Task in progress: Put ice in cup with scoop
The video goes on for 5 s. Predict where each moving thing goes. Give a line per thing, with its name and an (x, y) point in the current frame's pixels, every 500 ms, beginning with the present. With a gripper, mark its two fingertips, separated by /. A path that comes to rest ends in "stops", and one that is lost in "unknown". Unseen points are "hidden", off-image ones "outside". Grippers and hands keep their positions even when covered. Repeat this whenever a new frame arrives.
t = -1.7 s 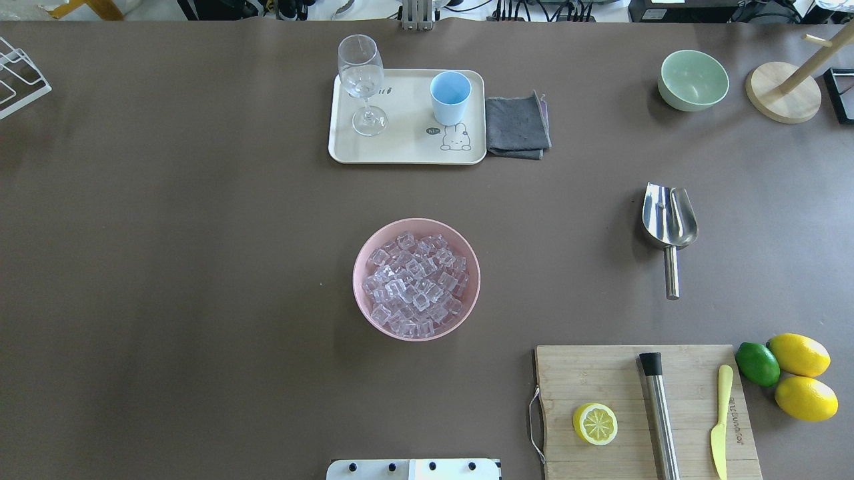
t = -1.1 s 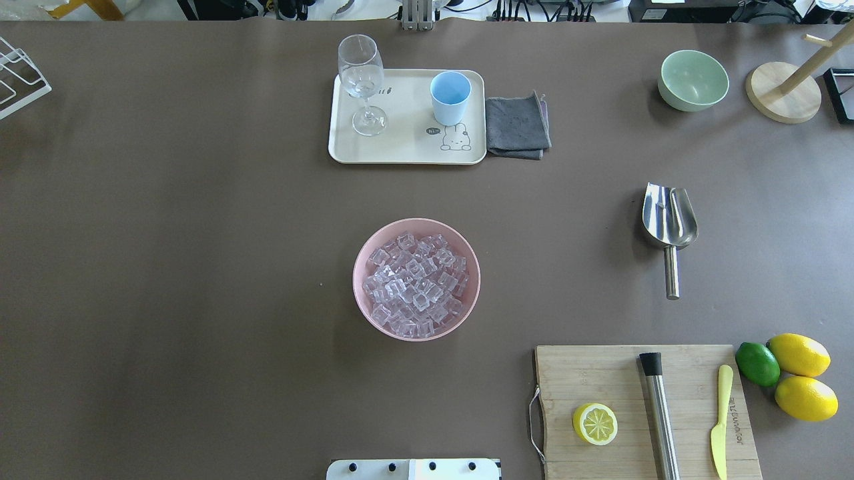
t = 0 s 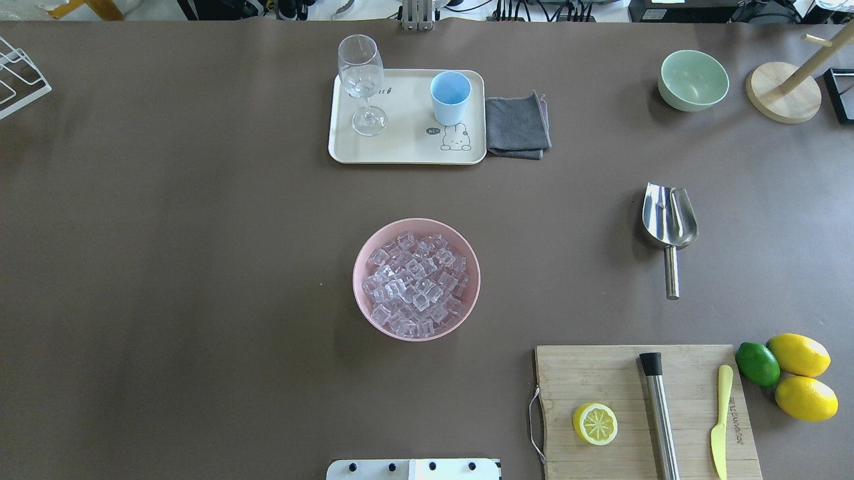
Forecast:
metal ice scoop: (670, 229) (670, 229) (670, 229) (670, 229) (670, 229) (670, 229) (670, 229) (670, 229) (670, 229) (670, 229) (683, 215)
robot's left gripper: outside outside outside outside/(13, 195) (50, 183)/(75, 205) (151, 196)/(175, 218) (216, 222)/(233, 252) (254, 211)/(267, 251) (291, 221)/(292, 270) (301, 236)/(298, 287) (324, 250)/(327, 301)
robot's right gripper: outside outside (819, 215)/outside (773, 221)/(823, 235) (737, 234)/(787, 250) (684, 265)/(734, 278) (657, 276)/(708, 284) (641, 274)/(691, 283) (640, 286)/(686, 292) (655, 293)/(668, 295) (664, 291)/(676, 293)

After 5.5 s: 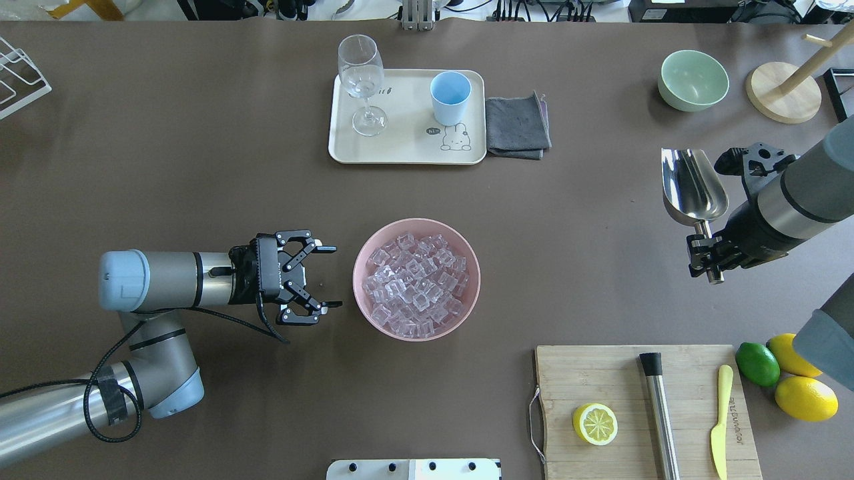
metal ice scoop: (697, 201) (704, 189) (705, 194) (661, 213) (636, 222) (617, 229) (598, 235) (571, 238) (543, 240) (519, 241) (501, 246)
robot's left gripper: (335, 255)/(339, 304) (348, 253)/(353, 301) (353, 256)/(358, 304) (357, 266)/(360, 314) (363, 269)/(366, 317) stops
robot's right gripper: (687, 276)/(699, 276) (716, 267)/(728, 264) (749, 270)/(759, 262) (731, 268)/(737, 255) (722, 258)/(725, 244) (702, 251)/(702, 236) (679, 246)/(677, 232) (621, 247)/(619, 233) (604, 256)/(603, 242) (592, 251)/(592, 238) (575, 254)/(575, 240)

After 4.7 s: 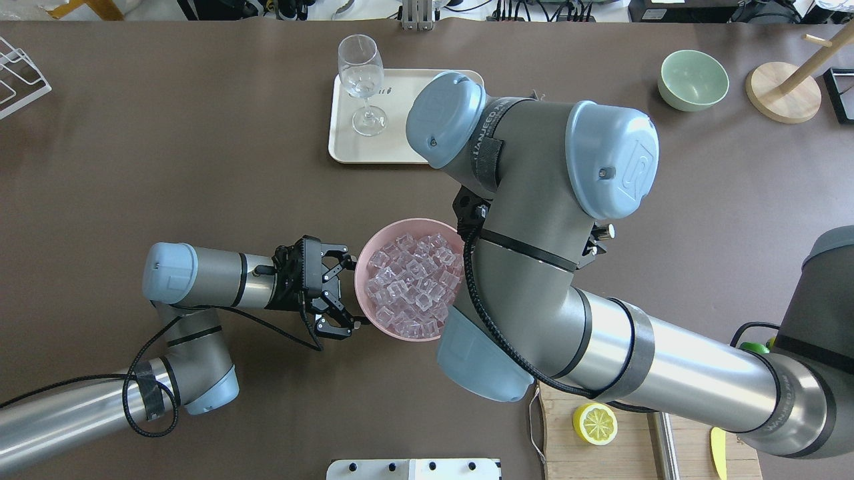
metal ice scoop: (518, 241) (493, 249) (472, 252) (460, 252) (454, 252) (447, 251) (453, 249) (450, 247) (447, 245) (445, 242) (441, 237)
clear ice cube: (398, 259) (396, 257) (392, 251) (388, 244) (386, 244) (383, 238) (383, 237) (384, 234) (385, 231) (383, 229) (379, 225)
robot's right gripper: (586, 251)/(585, 237) (570, 255)/(570, 242) (558, 257)/(558, 244) (544, 255)/(544, 242) (531, 258)/(531, 246) (518, 258)/(519, 245) (525, 262)/(527, 249) (524, 260)/(525, 248) (514, 258)/(516, 246) stops

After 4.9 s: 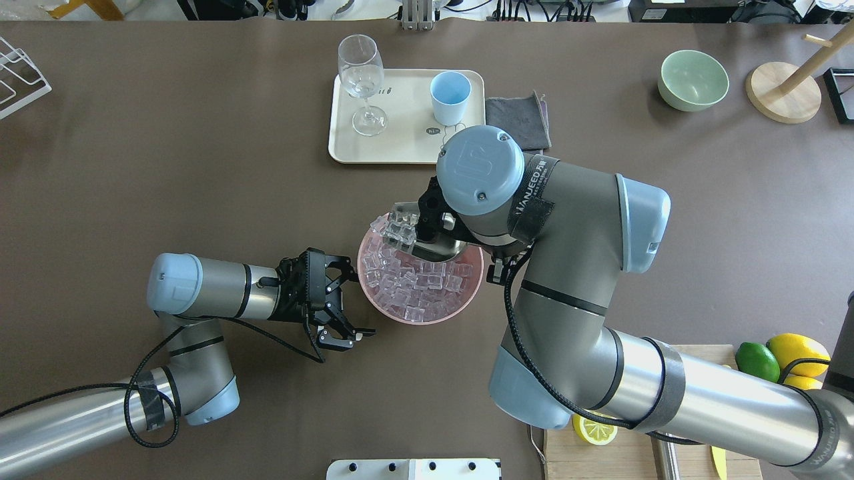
metal ice scoop: (442, 237) (440, 234) (439, 232) (439, 231) (434, 226) (423, 212) (416, 199) (417, 189) (419, 179) (492, 129) (523, 107)
clear ice cube: (379, 225) (376, 224) (374, 224) (375, 225) (355, 222) (335, 210) (324, 201) stops
robot's left gripper: (368, 286)/(369, 334) (367, 286)/(368, 334) (363, 280)/(364, 328) (353, 271)/(354, 319) (351, 271)/(352, 318) (352, 272)/(353, 319) (346, 268)/(348, 315) (314, 245)/(320, 292) (248, 200)/(265, 242) (158, 165)/(188, 200) outside/(44, 152)
robot's right gripper: (512, 261)/(514, 249) (508, 261)/(511, 249) (506, 260)/(509, 248) (508, 261)/(511, 249) (501, 259)/(505, 248) (491, 255)/(496, 244) (464, 230)/(471, 219) (464, 228)/(471, 217) (493, 235)/(501, 224) (545, 192)/(553, 183) (565, 175)/(575, 168)

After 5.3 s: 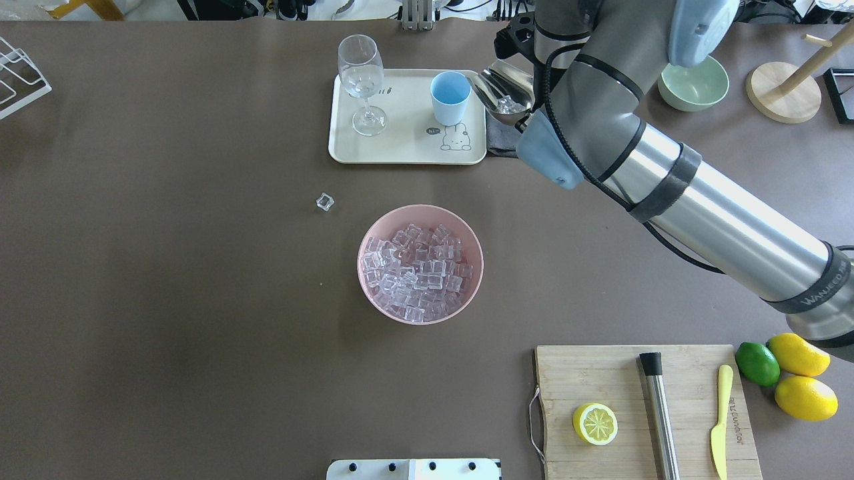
metal ice scoop: (515, 100) hidden hidden hidden hidden hidden (575, 99) (670, 103) (734, 150) (730, 170) (708, 195)
robot's right gripper: (548, 160)/(558, 154) (538, 157)/(550, 151) (533, 158)/(545, 153) (522, 151)/(534, 146) (519, 149)/(531, 144) (544, 144)/(557, 138) (622, 163)/(635, 158) (723, 183)/(737, 179) (747, 215)/(761, 213) (735, 240)/(748, 239) (711, 257)/(723, 257)

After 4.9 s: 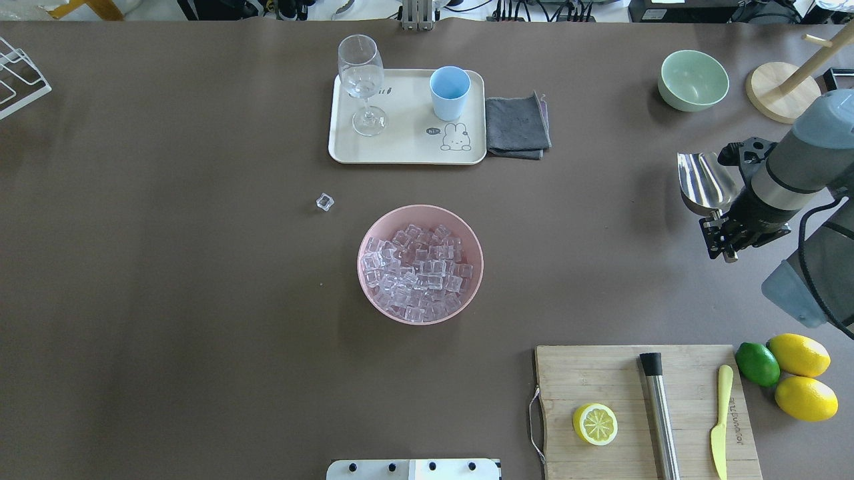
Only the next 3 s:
robot's right gripper: (714, 256)/(726, 256) (701, 262)/(712, 262) (690, 261)/(715, 261) (680, 244)/(730, 245) (760, 178)/(815, 184) outside outside

